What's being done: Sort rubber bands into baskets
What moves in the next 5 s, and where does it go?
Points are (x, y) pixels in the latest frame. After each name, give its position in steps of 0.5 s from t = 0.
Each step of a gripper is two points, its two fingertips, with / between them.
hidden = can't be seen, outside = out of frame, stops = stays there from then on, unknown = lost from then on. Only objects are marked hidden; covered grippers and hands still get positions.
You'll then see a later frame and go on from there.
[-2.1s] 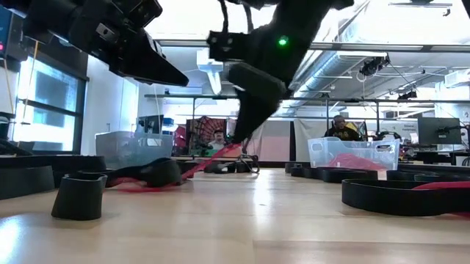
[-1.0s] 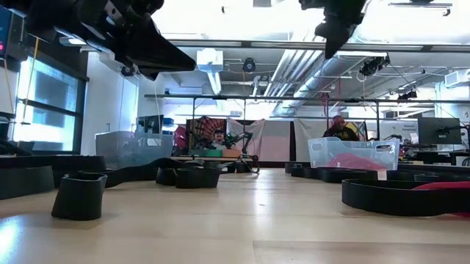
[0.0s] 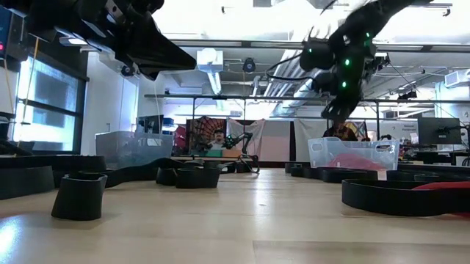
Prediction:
red rubber band: (342, 147) (348, 161) stops
red rubber band: (446, 191) (446, 191) (446, 191) (446, 191) (446, 191) (447, 192) (446, 192) (441, 192) (437, 192) (432, 186) (421, 170)
robot's right gripper: (344, 118)/(344, 118) (335, 125)/(340, 120) (318, 97)/(318, 97) (316, 80)/(316, 80) (361, 109)/(361, 109) (418, 160)/(401, 164) (430, 191)/(413, 192) (414, 156)/(396, 158) (439, 202)/(421, 200) (432, 204)/(430, 204) (411, 149)/(411, 149)

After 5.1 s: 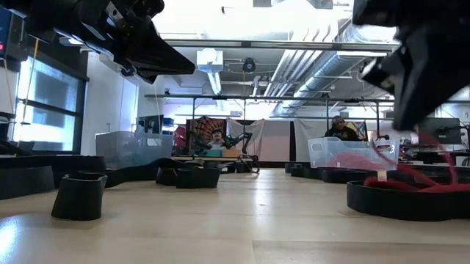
red rubber band: (419, 167) (357, 97) (350, 97) (356, 119) (357, 140) (356, 155) (355, 159) stops
robot's right gripper: (401, 129)/(401, 129) (348, 46)/(348, 46) (342, 51)/(342, 51) (362, 75)/(362, 75) (359, 111)/(359, 111) (355, 124)/(359, 122) (338, 117)/(342, 117) (334, 103)/(335, 103) (365, 92)/(365, 92) (396, 95)/(388, 99) (465, 128)/(425, 133)

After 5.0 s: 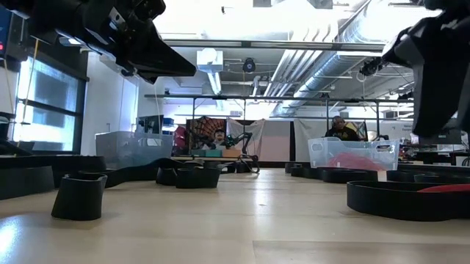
red rubber band: (446, 190) (446, 190) (448, 190) (436, 162) (427, 128) (419, 117) (416, 187) (415, 195) (434, 198) (447, 200) (447, 200)
red rubber band: (458, 188) (458, 188) (458, 188) (453, 162) (453, 134) (453, 133) (445, 215) (447, 217) (452, 218) stops
wide black rubber band: (408, 201) (408, 201) (408, 201) (421, 189) (421, 168) (414, 156) (398, 185) (393, 188) (405, 200) (413, 209) (413, 209)
robot's right gripper: (465, 128)/(425, 133) outside/(452, 152) outside outside outside (439, 90)/(439, 90) (419, 89)/(414, 89) (438, 87)/(437, 87) (441, 161)/(441, 161) (443, 142)/(443, 142) (425, 135)/(425, 135)

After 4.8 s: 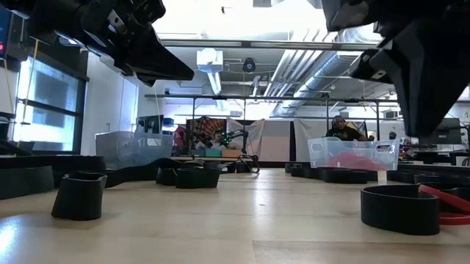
red rubber band: (447, 200) (447, 200) (447, 200) (447, 200) (449, 205) (452, 214) (456, 214) (460, 214) (460, 215) (461, 217) (460, 208)
wide black rubber band: (413, 209) (413, 209) (413, 209) (413, 209) (410, 203) (405, 197) (409, 203) (413, 209) stops
robot's right gripper: (424, 134)/(424, 134) (442, 154)/(437, 155) (467, 148)/(420, 154) (469, 178)/(424, 177) (467, 196)/(421, 191) (434, 203)/(432, 203) (438, 161)/(437, 161) outside outside outside outside

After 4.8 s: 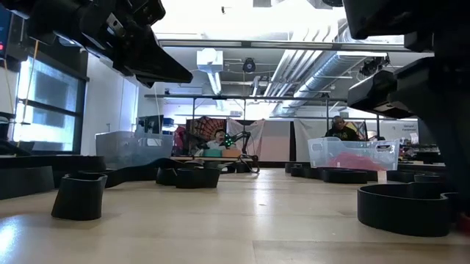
red rubber band: (462, 219) (458, 193) (446, 135) (387, 82) (342, 88) (342, 108) (353, 127) (350, 149) (352, 155) (352, 159) (352, 159)
robot's right gripper: outside outside outside (351, 29)/(351, 29) (340, 44)/(340, 44) (344, 68)/(344, 68) (348, 89)/(348, 89) (353, 136)/(353, 136) (346, 136)/(351, 134) (317, 118)/(318, 118) (324, 79)/(324, 80)

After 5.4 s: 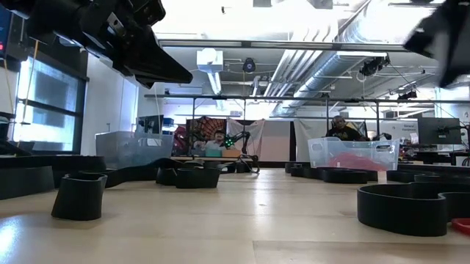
red rubber band: (461, 226) (461, 226) (461, 226) (461, 226) (463, 160) (449, 41) (373, 92) (362, 115) (352, 137) (349, 149) (352, 155)
robot's right gripper: (459, 70)/(441, 82) outside outside outside outside (453, 30)/(452, 30) (355, 33)/(355, 33) (337, 67)/(337, 67) (346, 121)/(346, 121) (338, 124)/(342, 122) (338, 113)/(338, 113)

